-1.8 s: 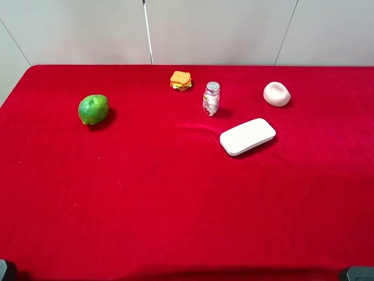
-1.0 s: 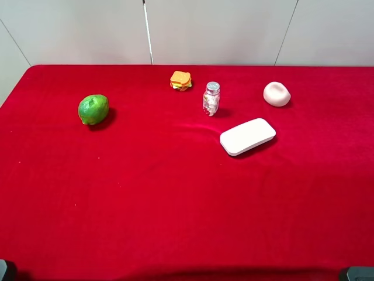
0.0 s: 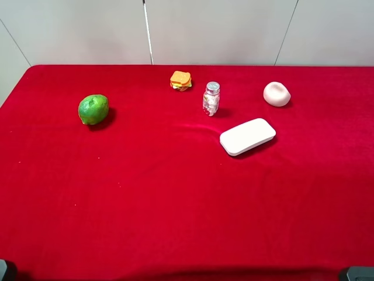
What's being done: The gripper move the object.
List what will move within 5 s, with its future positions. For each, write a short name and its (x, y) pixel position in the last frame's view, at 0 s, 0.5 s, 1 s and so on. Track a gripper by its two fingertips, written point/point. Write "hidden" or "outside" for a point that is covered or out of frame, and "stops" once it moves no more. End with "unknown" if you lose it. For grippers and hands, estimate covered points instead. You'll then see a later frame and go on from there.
black robot gripper: outside outside (37, 89)/(12, 94) (59, 92)/(31, 95) (86, 98)/(54, 97) (97, 105)/(65, 103) (105, 107)/(73, 106) (106, 110)/(77, 107) (105, 112)/(81, 107) stops

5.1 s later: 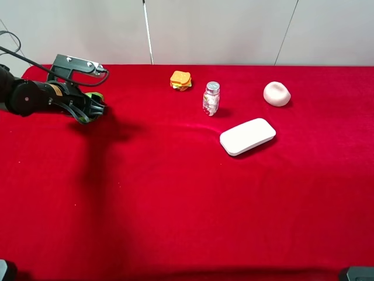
green lime: (91, 107) (113, 100) (139, 102) (169, 109) (188, 118) (185, 130) (183, 138) (183, 138) (185, 139) stops
black robot gripper: (105, 111)/(81, 106) (126, 106)/(102, 99) (151, 111)/(128, 100) (180, 124)/(158, 108) (199, 135)/(177, 116) (196, 146)/(175, 128) (194, 153)/(173, 135) (194, 153)/(173, 135) (198, 151)/(172, 135) (201, 149)/(170, 134) (203, 147)/(168, 131)

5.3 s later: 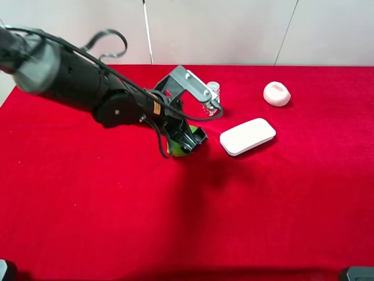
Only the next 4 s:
black robot gripper: (204, 143)/(168, 128) (186, 134)/(148, 115) (138, 132)/(88, 108) (72, 164)/(17, 136) (23, 215)/(1, 200) (16, 225)/(0, 213) (12, 215)/(0, 208) outside outside

